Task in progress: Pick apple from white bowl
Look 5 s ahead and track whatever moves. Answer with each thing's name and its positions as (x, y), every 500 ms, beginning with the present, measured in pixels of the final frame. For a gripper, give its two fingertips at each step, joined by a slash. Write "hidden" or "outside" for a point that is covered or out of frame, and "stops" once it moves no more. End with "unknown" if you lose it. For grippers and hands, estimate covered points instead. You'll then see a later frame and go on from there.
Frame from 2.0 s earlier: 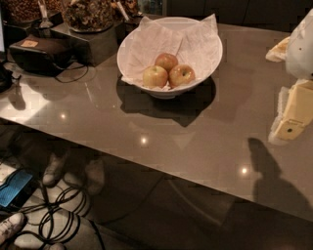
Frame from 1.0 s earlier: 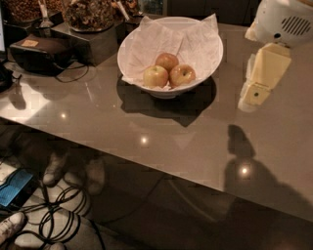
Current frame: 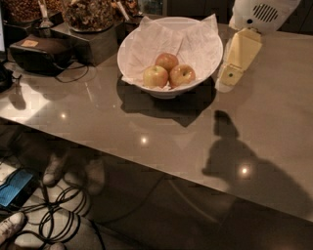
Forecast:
robot gripper: (223, 89)/(220, 79) (212, 85)/(210, 76) (204, 79)/(202, 71) (197, 74)/(196, 67) (192, 69)/(191, 63) (187, 69)/(187, 63) (184, 70)/(185, 64) (183, 72)/(184, 66) (182, 73)/(182, 67) (180, 74)/(181, 68) (179, 75)/(180, 68)

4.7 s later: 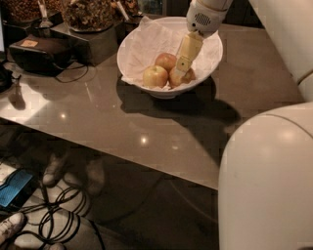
robot gripper: (179, 74)/(180, 68) (179, 75)/(180, 68) (178, 76)/(180, 69) (178, 77)/(180, 70) (180, 79)/(181, 72) (180, 80)/(182, 73) (179, 82)/(181, 74) (179, 84)/(181, 75) stops

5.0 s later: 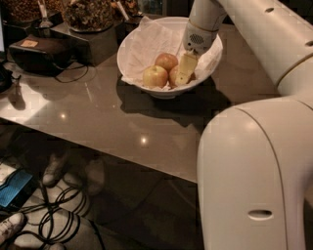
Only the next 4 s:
red-yellow apple: (182, 77) (182, 77) (182, 77) (182, 77) (182, 77) (181, 74) (182, 70) (185, 66) (185, 60)
robot gripper: (180, 85)/(182, 77) (179, 87)/(181, 77) (178, 88)/(180, 78) (177, 88)/(180, 79) (177, 88)/(180, 79) (175, 86)/(179, 76) (176, 83)/(180, 73) (179, 79)/(182, 69) (179, 73)/(183, 63)

